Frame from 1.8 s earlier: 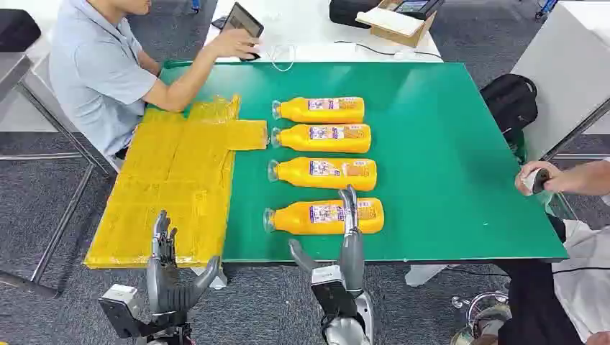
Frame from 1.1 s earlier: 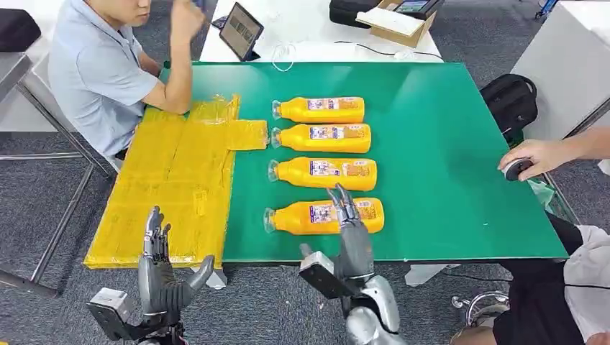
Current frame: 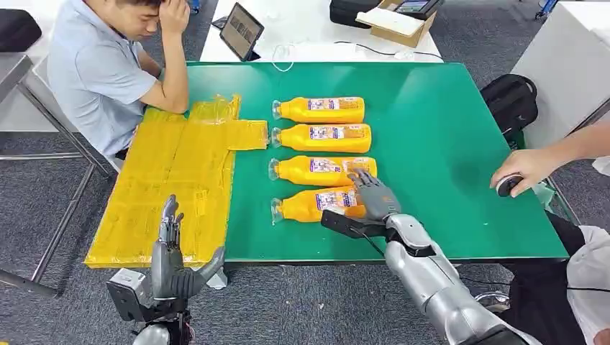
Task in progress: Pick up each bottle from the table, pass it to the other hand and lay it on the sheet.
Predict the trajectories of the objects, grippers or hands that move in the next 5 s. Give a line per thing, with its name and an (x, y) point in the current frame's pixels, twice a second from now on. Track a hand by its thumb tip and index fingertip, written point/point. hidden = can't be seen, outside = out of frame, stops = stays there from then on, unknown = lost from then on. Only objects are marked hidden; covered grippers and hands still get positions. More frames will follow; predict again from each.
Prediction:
orange detergent bottle: (330, 204) (330, 203) (325, 201) (323, 203) (301, 207) (295, 190) (301, 175) (247, 196) (190, 218) (185, 221) (175, 230)
computer mouse: (510, 185) (510, 193) (509, 196) (520, 186) (546, 175) (585, 194) (605, 242) (606, 273) (605, 282) hidden hidden
left robot hand: (222, 249)/(173, 196) (227, 249)/(179, 194) (228, 246)/(179, 192) (227, 246)/(178, 192) (217, 243)/(168, 194) (209, 248)/(170, 202) (213, 254)/(179, 205) (228, 258)/(196, 204) (238, 258)/(209, 201) (233, 255)/(207, 196) (225, 249)/(201, 194)
right robot hand: (335, 221)/(349, 174) (335, 220)/(345, 177) (337, 218)/(339, 183) (337, 218)/(336, 185) (321, 228)/(320, 192) (308, 222)/(318, 184) (307, 213)/(326, 174) (267, 230)/(280, 185) (225, 249)/(229, 199) (219, 254)/(221, 203) (214, 264)/(212, 210)
human hand on the left: (164, 6)/(173, 0) (158, 8)/(166, 0) (159, 9)/(167, 0) (160, 9)/(168, 0) (159, 9)/(166, 0) (166, 5)/(177, 0) (169, 5)/(181, 1) (170, 5)/(182, 1) (173, 3)/(186, 0) stops
human hand on the right: (513, 194)/(492, 186) (512, 203)/(495, 194) (512, 205)/(495, 198) (526, 192)/(506, 190) (554, 172)/(529, 177) (586, 182)/(558, 196) (600, 243)/(575, 246) (599, 285)/(575, 275) (600, 299)/(576, 287) (605, 305)/(580, 294) (601, 306)/(577, 293)

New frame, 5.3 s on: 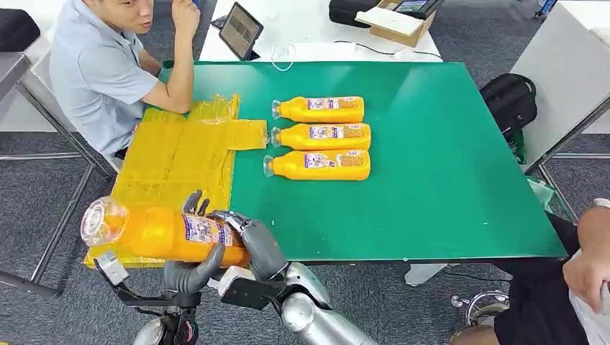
orange detergent bottle: (170, 234) (173, 226) (175, 201) (162, 185) (186, 170) (173, 178) (178, 193) (183, 195) (189, 197) stops
orange detergent bottle: (319, 165) (319, 165) (319, 165) (319, 165) (319, 165) (319, 165) (319, 165) (319, 165) (319, 165) (325, 178) (334, 200)
computer mouse: (606, 295) (605, 257) (604, 225) (555, 322) (492, 305) (497, 303) (523, 302) (552, 263) (581, 223) (574, 194) (543, 172)
left robot hand: (220, 245)/(198, 193) (215, 245)/(196, 199) (211, 213)/(195, 195) (191, 199)/(175, 177) (193, 184)/(178, 152) (191, 193)/(175, 158) (190, 209)/(179, 174) (197, 206)/(187, 162) (204, 204)/(195, 151) (199, 203)/(177, 149) (185, 204)/(143, 153)
right robot hand: (212, 270)/(207, 214) (216, 272)/(208, 205) (218, 279)/(232, 205) (231, 282)/(235, 205) (230, 290)/(225, 216) (231, 298)/(225, 220) (234, 300)/(228, 224) (233, 295)/(227, 222) (232, 290)/(227, 219) (258, 272)/(260, 207) (301, 244)/(315, 187)
human hand on the left: (177, 3)/(190, 0) (174, 2)/(187, 0) (174, 2)/(188, 0) (176, 2)/(189, 0) (176, 2)/(189, 0) (177, 2)/(190, 0) (176, 2)/(190, 0) (195, 10)/(209, 10) (214, 18)/(229, 19) (243, 74)/(254, 81) (278, 163)/(284, 177)
human hand on the right: (599, 307)/(575, 293) (595, 265)/(575, 259) (602, 232)/(583, 232) (605, 228)/(586, 232) (605, 229)/(587, 232) (603, 227)/(583, 230) (596, 230)/(579, 233) (590, 225)/(573, 222) (584, 219)/(567, 211) (568, 204)/(549, 193) (545, 182)/(523, 170)
other human hand: outside outside outside (569, 326)/(536, 319) (506, 302)/(475, 308) (504, 293)/(478, 304) (535, 290)/(499, 296) (563, 290)/(531, 303) (591, 290)/(563, 310) outside outside

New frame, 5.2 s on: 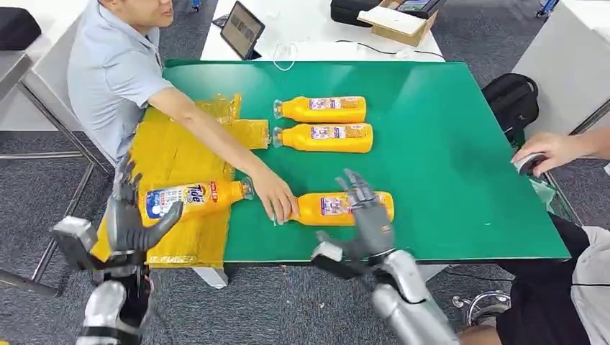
orange detergent bottle: (191, 199) (188, 187) (195, 144) (202, 106) stops
orange detergent bottle: (337, 209) (335, 205) (335, 204) (334, 205) (334, 205) (334, 203) (334, 197) (332, 198) (330, 199) (319, 198) (310, 184)
computer mouse: (530, 163) (514, 171) (508, 173) (502, 178) (501, 182) (501, 187) (503, 191) (506, 191) (509, 191) (523, 179) (546, 173)
left robot hand: (179, 204)/(129, 155) (181, 208)/(120, 157) (189, 207)/(129, 155) (191, 207)/(131, 154) (191, 207)/(131, 154) (192, 207)/(132, 152) (192, 206)/(132, 150) (193, 208)/(135, 150) (195, 210)/(139, 151) (188, 207)/(131, 153) (192, 216)/(139, 165)
right robot hand: (318, 233)/(337, 179) (342, 221)/(358, 169) (345, 220)/(361, 174) (347, 221)/(364, 178) (346, 221)/(362, 179) (348, 220)/(362, 179) (355, 216)/(363, 179) (354, 217)/(361, 182) (353, 218)/(358, 185) (345, 226)/(349, 189) (330, 227)/(341, 184)
human hand on the left: (293, 198)/(295, 215) (264, 172)/(262, 198) (225, 131)/(230, 154) (227, 102)/(236, 116) (230, 122)/(236, 131) (232, 135)/(236, 139) stops
human hand on the right: (536, 173)/(513, 161) (519, 182)/(497, 171) (511, 184)/(492, 173) (505, 189)/(488, 179) (506, 194)/(486, 184) (507, 198)/(486, 189) (508, 202)/(490, 193) (511, 202)/(493, 194) (514, 201)/(495, 194) (530, 184)/(508, 184) (556, 172)/(531, 182)

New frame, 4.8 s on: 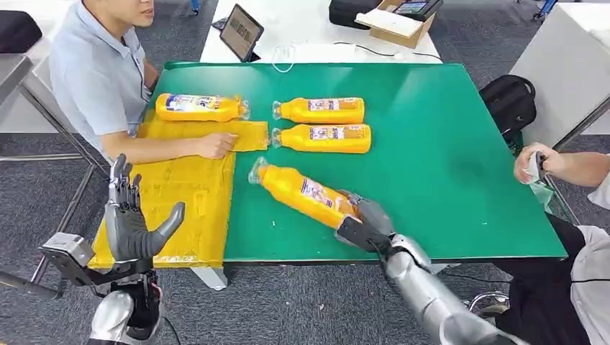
orange detergent bottle: (309, 197) (313, 164) (238, 209) (215, 222) (217, 226) (226, 232) (221, 222) (201, 197) (181, 172) (184, 180) (186, 188)
computer mouse: (536, 167) (560, 183) (596, 250) (589, 264) (583, 267) (590, 269) (595, 260) (588, 235) (580, 210) (585, 209) (589, 209)
left robot hand: (181, 204)/(122, 155) (209, 233)/(165, 178) (232, 256)/(191, 198) (239, 253)/(212, 174) (243, 258)/(223, 177) (246, 263)/(236, 192) (240, 246)/(227, 196) (222, 216)/(197, 179) (203, 186)/(168, 162) (201, 196)/(179, 167) (199, 207)/(189, 172)
right robot hand: (336, 234)/(340, 192) (320, 215)/(343, 172) (274, 252)/(282, 198) (249, 266)/(253, 211) (243, 268)/(244, 214) (246, 269)/(244, 215) (246, 266)/(247, 209) (243, 256)/(250, 194) (240, 246)/(254, 178) (254, 241)/(259, 176) (268, 237)/(265, 174)
human hand on the right: (545, 168)/(520, 173) (572, 178)/(546, 194) (607, 257)/(584, 263) (603, 270)/(579, 276) (598, 274)/(572, 278) (603, 275)/(578, 281) (603, 261)/(581, 273) (589, 230)/(571, 246) (575, 199)/(560, 220) (578, 199)/(565, 220) (581, 200)/(570, 221)

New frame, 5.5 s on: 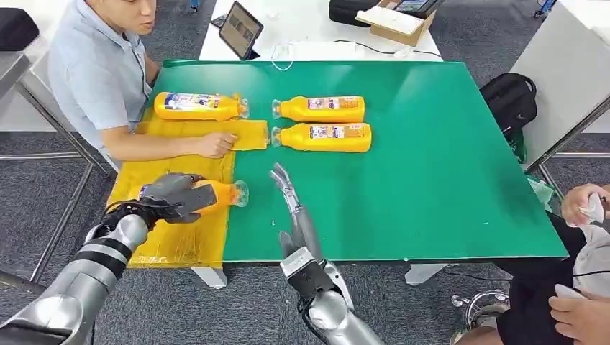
orange detergent bottle: (189, 196) (191, 203) (193, 210) (193, 210) (193, 210) (193, 210) (191, 200) (181, 153) (186, 129) stops
orange detergent bottle: (323, 137) (323, 137) (323, 137) (327, 160) (331, 182) (335, 205) (335, 204) (335, 197) stops
computer mouse: (593, 209) (590, 208) (588, 208) (569, 199) (551, 190) (532, 181) (508, 176) (499, 175) (494, 186) stops
left robot hand: (196, 217)/(200, 177) (213, 225)/(219, 178) (229, 233)/(237, 178) (218, 236)/(204, 178) (207, 240)/(171, 177) (196, 244)/(138, 176) (208, 241)/(156, 171) (218, 235)/(173, 166) (223, 237)/(183, 169) (225, 241)/(190, 172) (225, 242)/(192, 174)
right robot hand: (282, 233)/(271, 172) (282, 228)/(272, 170) (282, 224)/(274, 169) (290, 233)/(293, 177) (297, 242)/(312, 185) (305, 251)/(331, 193) (320, 239)/(333, 184) (339, 211)/(351, 165) (343, 208)/(356, 167) (344, 208)/(353, 171) (344, 209)/(353, 173)
human hand on the left: (234, 135)/(236, 139) (233, 135)/(236, 139) (233, 134)/(236, 138) (252, 154)/(256, 162) (271, 173)/(275, 186) (291, 193)/(295, 211) (246, 186)/(251, 209) (232, 143)/(237, 155) (234, 136)/(236, 142) (238, 153)/(242, 159) (238, 153)/(243, 159)
human hand on the right: (584, 200)/(575, 221) (582, 200)/(573, 221) (580, 200)/(571, 221) (567, 198)/(552, 208) (553, 195)/(534, 196) (539, 193)/(516, 183) (512, 186)/(491, 176) (502, 186)/(482, 175) (499, 197)/(480, 185) stops

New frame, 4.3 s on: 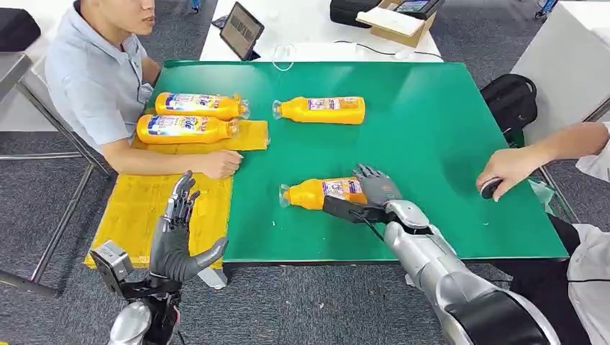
orange detergent bottle: (335, 193) (335, 194) (335, 194) (329, 193) (322, 191) (312, 174) (278, 177) (222, 216) (208, 225) (206, 226) (190, 206)
computer mouse: (491, 188) (492, 188) (498, 190) (526, 182) (553, 175) (586, 188) (603, 243) hidden hidden (606, 271) (601, 241)
left robot hand: (225, 240)/(190, 172) (225, 242)/(192, 173) (225, 242)/(192, 174) (222, 241)/(189, 174) (220, 240)/(186, 174) (224, 240)/(189, 181) (254, 266)/(229, 196) (252, 260)/(231, 188) (244, 253)/(226, 190) (236, 250)/(222, 197) (219, 222)/(192, 188)
right robot hand: (344, 207)/(354, 171) (344, 209)/(353, 172) (344, 209)/(353, 173) (342, 212)/(349, 176) (340, 215)/(346, 178) (323, 208)/(336, 170) (283, 217)/(301, 170) (246, 253)/(245, 201) (234, 268)/(228, 207) (228, 276)/(223, 205) (237, 281)/(234, 213)
human hand on the left: (237, 153)/(242, 159) (238, 153)/(243, 159) (238, 153)/(243, 159) (238, 154)/(243, 160) (238, 155)/(242, 161) (238, 154)/(243, 159) (238, 153)/(243, 158) (238, 153)/(243, 158) (238, 152)/(243, 158) (238, 152)/(243, 158) (176, 161)/(179, 172)
human hand on the right: (496, 199)/(478, 187) (495, 199)/(478, 187) (502, 200)/(484, 190) (534, 188)/(511, 186) (566, 177)/(538, 183) (598, 184)/(573, 200) (607, 242)/(595, 255) (608, 284)/(592, 286) (607, 281)/(593, 287) (606, 269)/(595, 283) (595, 235)/(584, 251)

